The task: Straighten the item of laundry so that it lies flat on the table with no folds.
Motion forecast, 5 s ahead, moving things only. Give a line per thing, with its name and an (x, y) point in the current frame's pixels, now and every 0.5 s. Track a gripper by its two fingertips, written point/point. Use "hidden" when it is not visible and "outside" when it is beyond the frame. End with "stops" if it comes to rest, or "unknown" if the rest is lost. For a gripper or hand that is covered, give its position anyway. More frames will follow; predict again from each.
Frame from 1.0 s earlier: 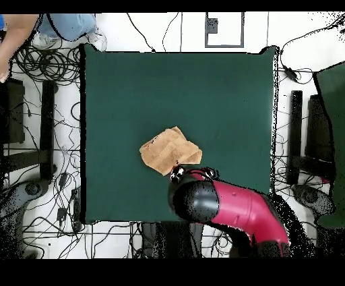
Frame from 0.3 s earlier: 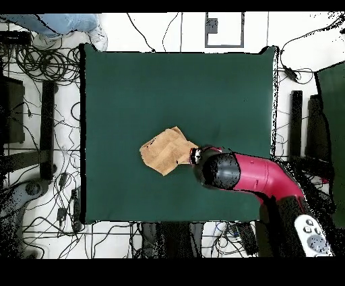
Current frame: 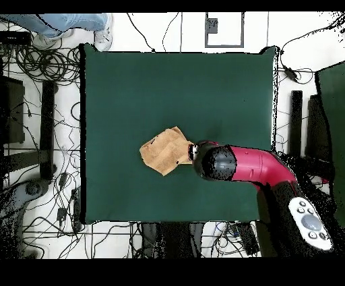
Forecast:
tan towel: (170, 151) (170, 151) (170, 150) (167, 146) (166, 144) (165, 144) (166, 146) (168, 151) stops
gripper: (197, 148)/(208, 147) (185, 139)/(195, 137) (174, 131)/(184, 129) (164, 126)/(173, 124) (157, 124)/(166, 123) (155, 123)/(164, 122) (154, 125)/(163, 124) (158, 133)/(168, 132) (164, 130)/(173, 129) stops

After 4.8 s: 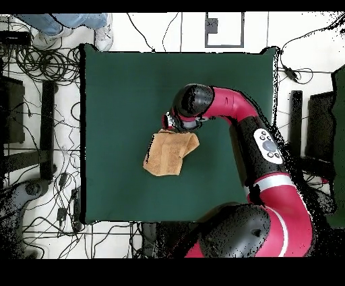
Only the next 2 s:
gripper: (167, 129)/(176, 128) (162, 133)/(171, 133) (154, 134)/(164, 134) (151, 133)/(151, 133) (150, 130)/(150, 130)

